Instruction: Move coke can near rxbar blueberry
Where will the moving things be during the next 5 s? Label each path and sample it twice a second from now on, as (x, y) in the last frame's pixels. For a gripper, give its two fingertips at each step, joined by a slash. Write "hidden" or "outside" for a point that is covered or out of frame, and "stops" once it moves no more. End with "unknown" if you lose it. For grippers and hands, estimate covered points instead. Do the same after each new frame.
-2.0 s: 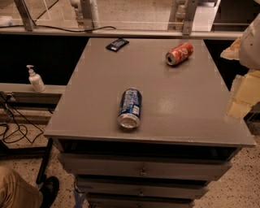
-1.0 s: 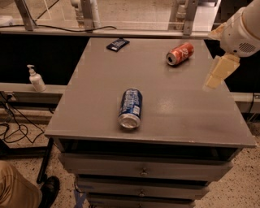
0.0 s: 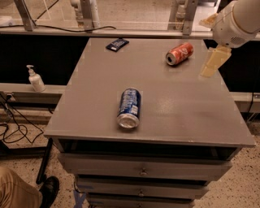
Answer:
red coke can: (180, 54) (180, 54) (180, 54) (180, 54) (180, 54) (180, 54) (180, 54) (180, 54) (181, 55) (176, 50) (171, 46)
robot gripper: (199, 23)/(203, 78) (189, 20)/(202, 70) (180, 20)/(203, 65) (176, 27)/(206, 66) (171, 35)/(206, 67) (170, 36)/(203, 65) (170, 38)/(197, 64) (172, 41)/(192, 63) (177, 47)/(188, 61) (174, 44)/(182, 58) (171, 41)/(176, 55)

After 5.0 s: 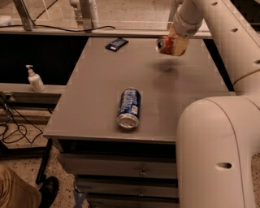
red coke can: (171, 46) (156, 40) (147, 38) (148, 38) (147, 37) (146, 32) (144, 29) (141, 27) (140, 28) (142, 26) (144, 26)
robot gripper: (171, 41)/(176, 55) (155, 38)/(158, 51) (147, 36)/(148, 49) (148, 36)/(148, 50) (146, 35)/(146, 48) (144, 32)/(142, 42) (141, 29)/(138, 37) (138, 28)/(135, 34) (136, 28)/(134, 34) (138, 26)/(135, 32) (139, 25)/(137, 30)

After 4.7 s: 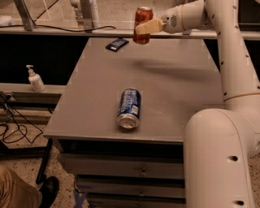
red coke can: (143, 26) (145, 26) (145, 26) (138, 32) (134, 35) (132, 36) (131, 37) (129, 38) (128, 38) stops
robot gripper: (139, 25)/(136, 31) (140, 25)/(137, 30) (139, 24)/(137, 29) (131, 30)/(129, 37) (128, 34)/(125, 41) (126, 35)/(123, 42) (127, 36)/(123, 43) (125, 37)/(122, 44) (124, 37)/(121, 44) stops

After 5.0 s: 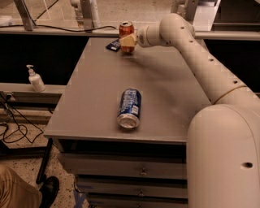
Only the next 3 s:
robot gripper: (123, 35)/(120, 42) (124, 36)/(121, 43) (125, 37)/(121, 43) (125, 36)/(119, 47) (125, 31)/(114, 50) (135, 28)/(128, 45) (151, 23)/(147, 36)

